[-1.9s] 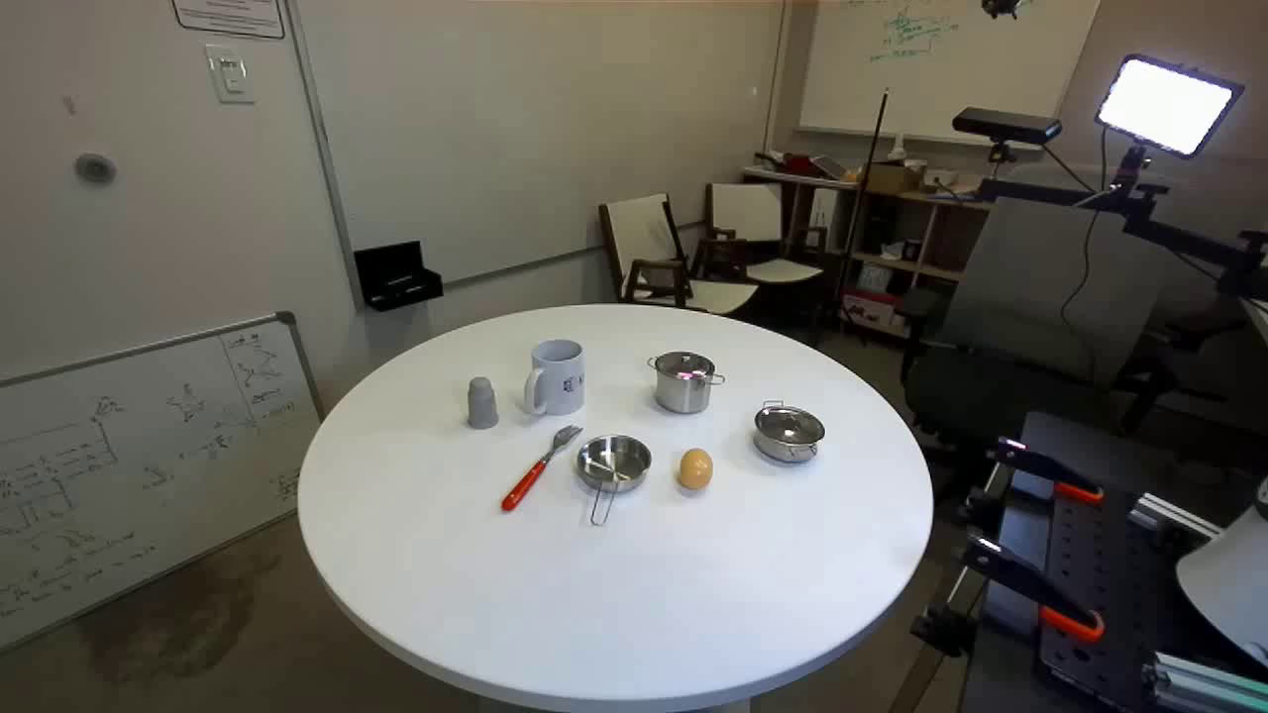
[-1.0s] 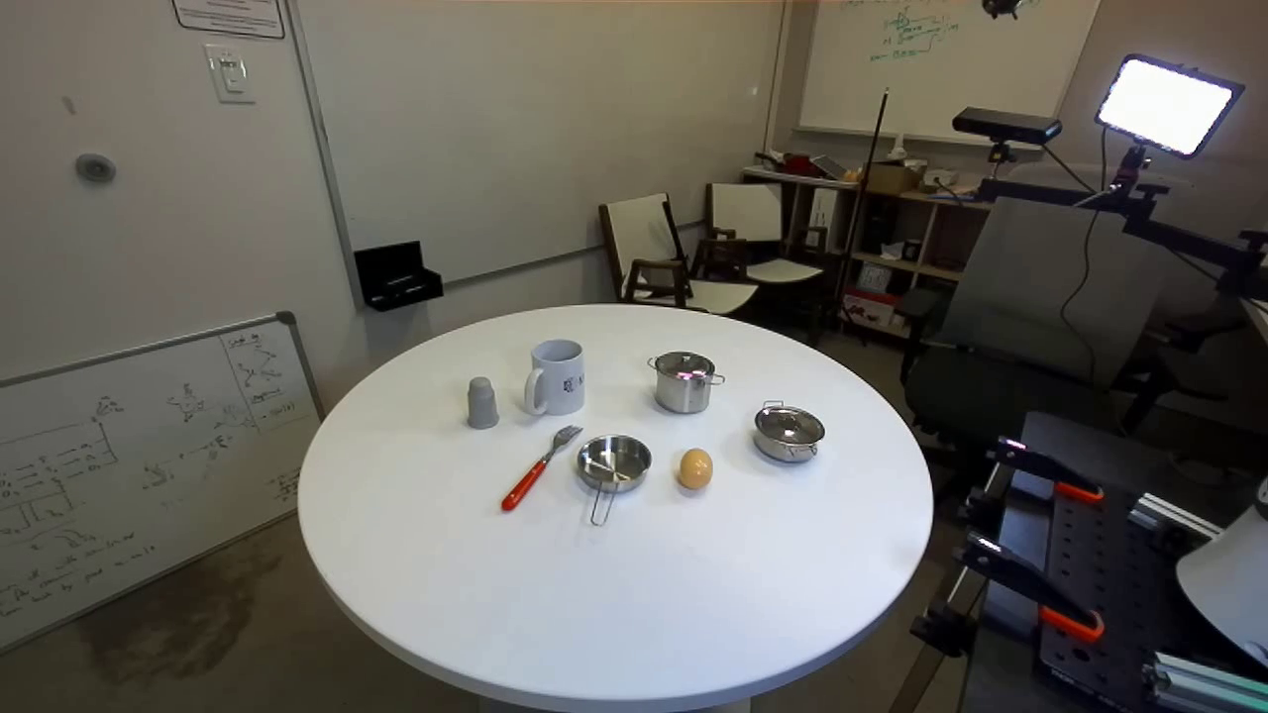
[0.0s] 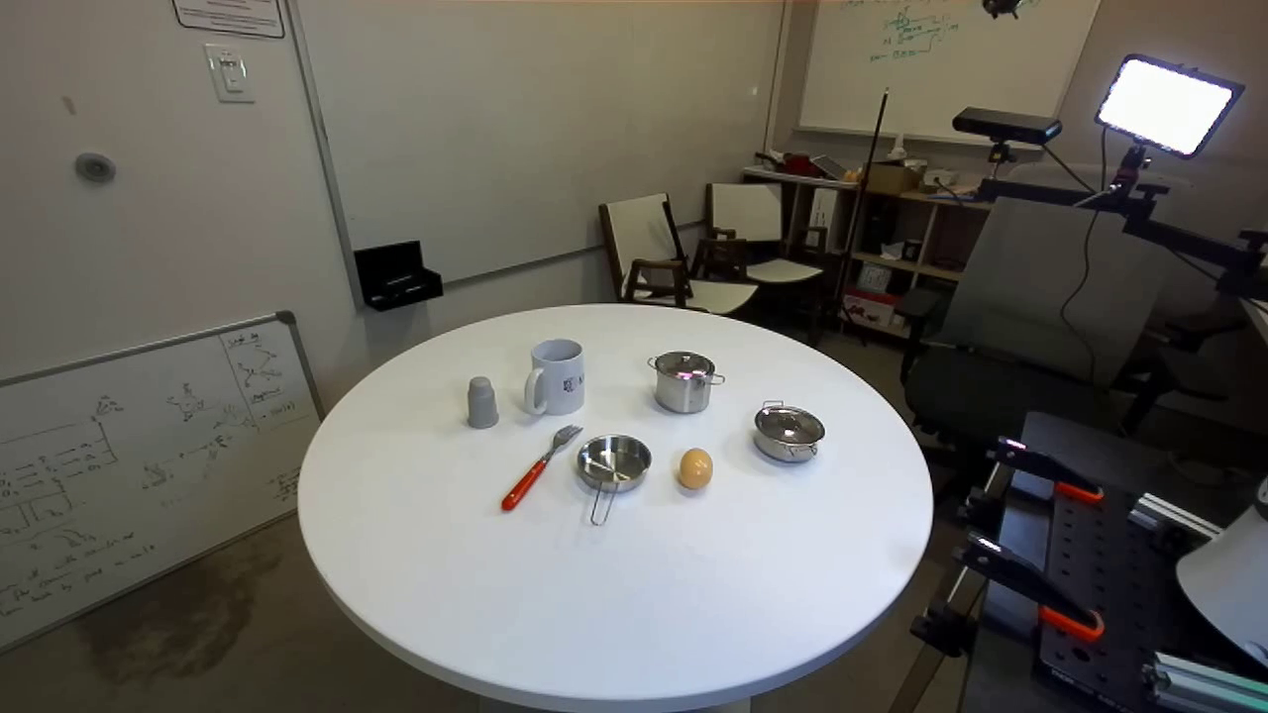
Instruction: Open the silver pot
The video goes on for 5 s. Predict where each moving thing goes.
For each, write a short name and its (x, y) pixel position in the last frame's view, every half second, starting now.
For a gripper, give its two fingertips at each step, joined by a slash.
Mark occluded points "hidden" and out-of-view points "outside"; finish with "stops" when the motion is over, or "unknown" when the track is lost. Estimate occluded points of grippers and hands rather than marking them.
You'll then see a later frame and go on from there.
gripper: outside outside (745, 51)/(680, 48) (734, 196)/(679, 206) (706, 248)/(650, 244) (701, 250)/(645, 245) (691, 270)/(638, 265) (718, 312)/(669, 312) (714, 328)/(664, 327) (702, 331)/(649, 328) (714, 343)/(660, 341)

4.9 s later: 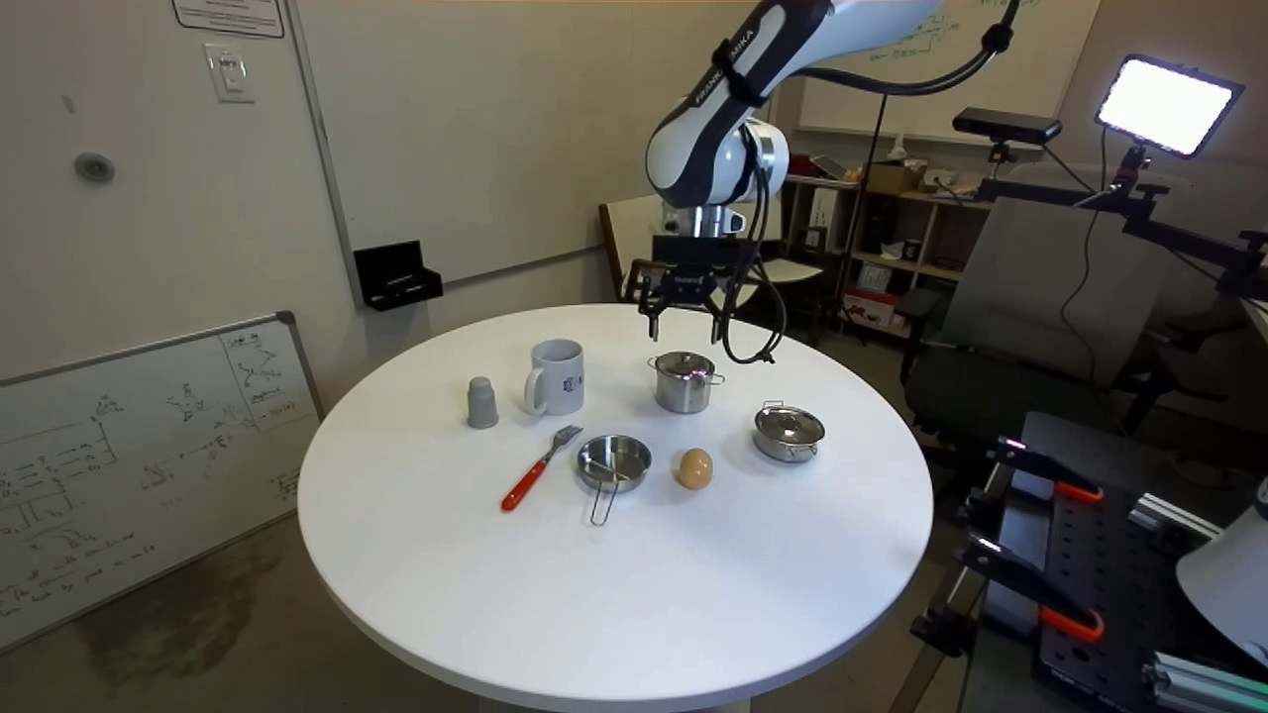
silver pot lid: (684, 364) (684, 364) (684, 364) (684, 364) (684, 364) (684, 364) (683, 364) (681, 364) (680, 364) (688, 346) (696, 328)
gripper: (712, 341)/(658, 339) (717, 344)/(663, 342) (716, 353)/(662, 351) (714, 355)/(672, 352) (700, 351)/(671, 349) (689, 353)/(663, 350) (696, 354)/(661, 352) (701, 353)/(664, 350) (688, 358)/(677, 357) (687, 357)/(677, 356) (695, 318)/(685, 316)

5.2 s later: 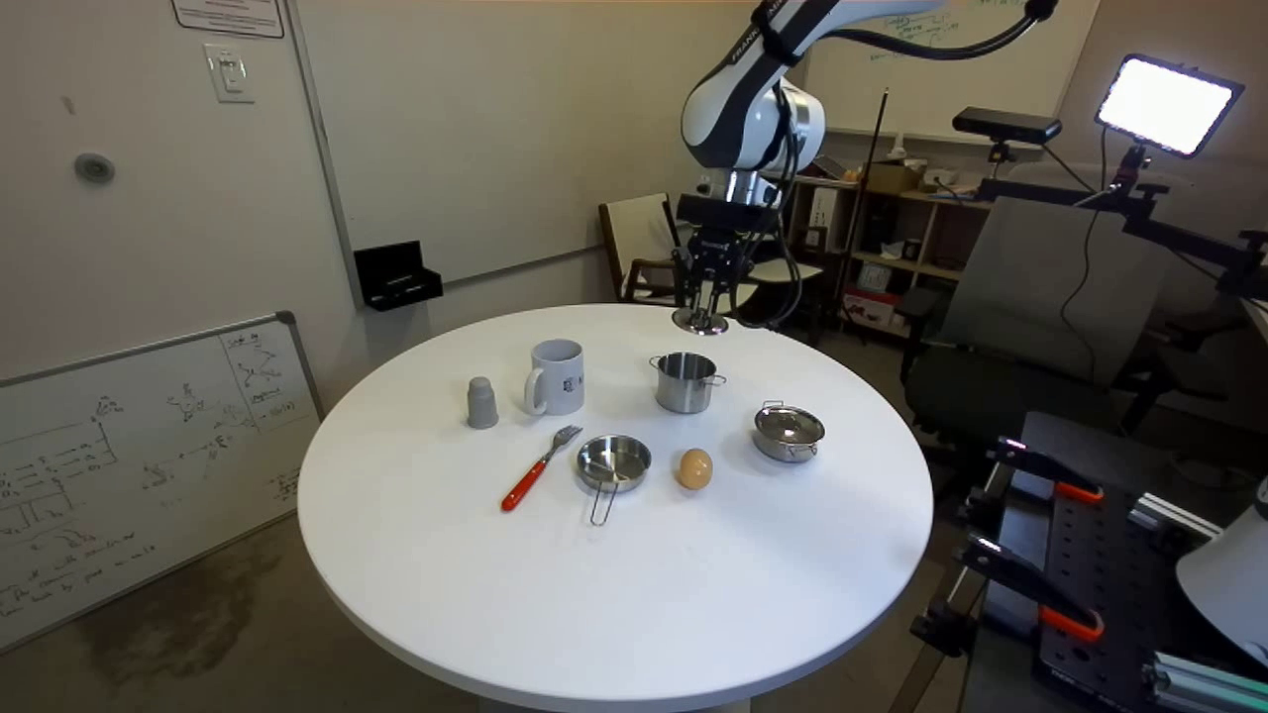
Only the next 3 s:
silver pot lid: (699, 321) (726, 356) (743, 372) (752, 372) (752, 377) (748, 383) (745, 388)
tall silver pot: (684, 384) (682, 383) (664, 370) (656, 379) stops
gripper: (707, 314)/(697, 312) (736, 353)/(726, 350) (753, 368)/(744, 364) (758, 366)/(749, 363) (757, 374)/(748, 372) (766, 382)/(742, 378) (740, 341)/(694, 329)

